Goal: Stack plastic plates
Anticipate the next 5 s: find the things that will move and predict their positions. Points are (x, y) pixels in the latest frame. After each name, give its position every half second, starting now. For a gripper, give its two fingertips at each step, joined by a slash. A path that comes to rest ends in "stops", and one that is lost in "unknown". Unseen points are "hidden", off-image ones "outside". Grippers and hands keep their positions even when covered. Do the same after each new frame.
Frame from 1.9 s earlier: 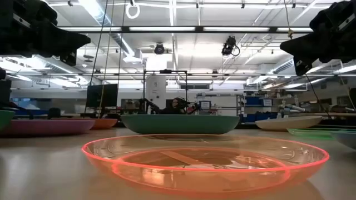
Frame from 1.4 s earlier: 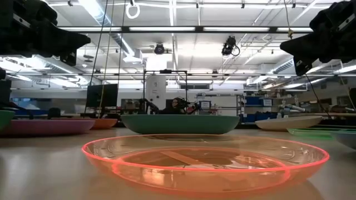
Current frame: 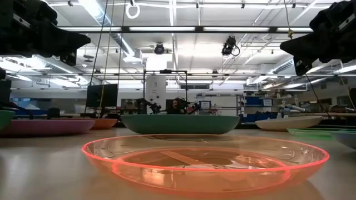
teal green plate: (180, 124) (180, 124) (180, 124) (180, 124) (180, 124) (197, 120) (218, 88) (220, 77) (206, 60) (179, 40) (109, 43)
robot's left gripper: (88, 39)/(87, 38) (88, 39)/(87, 38) (88, 39)/(87, 38) (88, 38)/(87, 37) (87, 13)/(87, 12) (142, 35)/(140, 33) (176, 53)/(167, 55) (189, 57)/(182, 58) (180, 54)/(179, 55) (147, 20)/(147, 19) outside
robot's right gripper: (280, 47)/(279, 48) (282, 6)/(281, 8) (246, 31)/(243, 35) (239, 88)/(229, 89) (233, 133)/(221, 126) (226, 131)/(224, 130) (256, 69)/(255, 70) (259, 57)/(258, 57) (251, 57)/(249, 57) outside outside

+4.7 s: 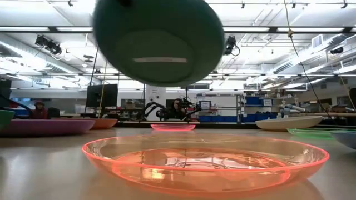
teal green plate: (159, 34) (84, 48) (9, 61) (5, 94) (10, 93) (8, 109) stops
deep green plate: (2, 121) (2, 121) (2, 121) (6, 124) (9, 126) stops
robot's left gripper: outside outside outside outside outside outside outside (66, 28)/(65, 22) (132, 60)/(137, 61) (105, 109)/(111, 113) (98, 125)/(104, 128)

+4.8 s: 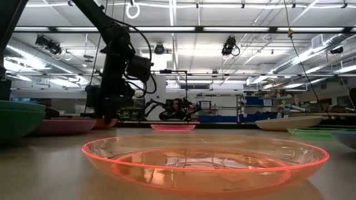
opaque orange plate: (85, 123) (84, 123) (80, 97) (55, 88) (49, 97) (49, 110) (48, 120) (46, 120) (44, 121) (52, 115) hidden
purple plate: (48, 127) (48, 127) (48, 127) (48, 127) (48, 127) (48, 127) (48, 127) (47, 127) (47, 127) (54, 122) (64, 78)
robot's left gripper: (100, 121)/(108, 125) (100, 127)/(101, 127) (102, 95)/(103, 95) (94, 83)/(95, 83) (90, 99)/(91, 99) (84, 115)/(86, 116) (81, 115)/(86, 117) (83, 101)/(100, 106) (68, 123)/(82, 129) (77, 129)/(79, 130) (105, 72)/(106, 72)

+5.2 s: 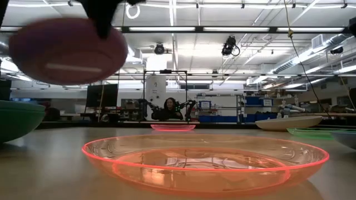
purple plate: (68, 52) (15, 37) (5, 82) hidden hidden hidden hidden hidden hidden hidden hidden
beige plate: (289, 123) (289, 123) (289, 123) (289, 123) (289, 123) (289, 123) (289, 123) (288, 123) (282, 115) (265, 100) (273, 51)
robot's left gripper: (97, 36)/(98, 36) outside outside outside outside outside outside outside outside (120, 22)/(121, 18) (173, 24)/(169, 3)
robot's right gripper: outside outside outside/(355, 31) outside outside (319, 61)/(309, 59) (282, 114)/(283, 109) (280, 131)/(282, 127) (278, 126)/(278, 126) (265, 89)/(265, 89) outside

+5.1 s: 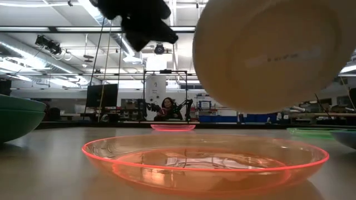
beige plate: (275, 40) (258, 32) (241, 24) (222, 25) (151, 22) (46, 12) (2, 27) (4, 67) (2, 83) (3, 88) (3, 93)
robot's left gripper: (175, 32)/(168, 9) (196, 3)/outside outside outside outside outside outside outside outside outside outside
robot's right gripper: outside outside outside outside outside outside outside outside (213, 44)/(198, 53) (264, 41)/(213, 58) outside/(287, 93)

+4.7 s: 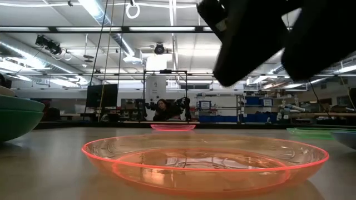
transparent orange plate: (205, 163) (205, 163) (205, 163) (204, 143) (201, 91) (268, 97) (328, 118) (326, 132) stops
robot's left gripper: outside outside outside outside outside outside (114, 12)/outside outside (125, 27)/(122, 21) (115, 44)/(110, 40) (109, 59)/(107, 59)
robot's right gripper: (308, 68)/(232, 80) outside/(272, 99) outside/(288, 137) (333, 193)/(290, 167) (276, 136)/(274, 135) (294, 69)/(294, 69) (327, 115)/(326, 115) (306, 104)/(303, 101) (200, 90)/(200, 87) (191, 124)/(187, 119) (187, 128)/(184, 125)

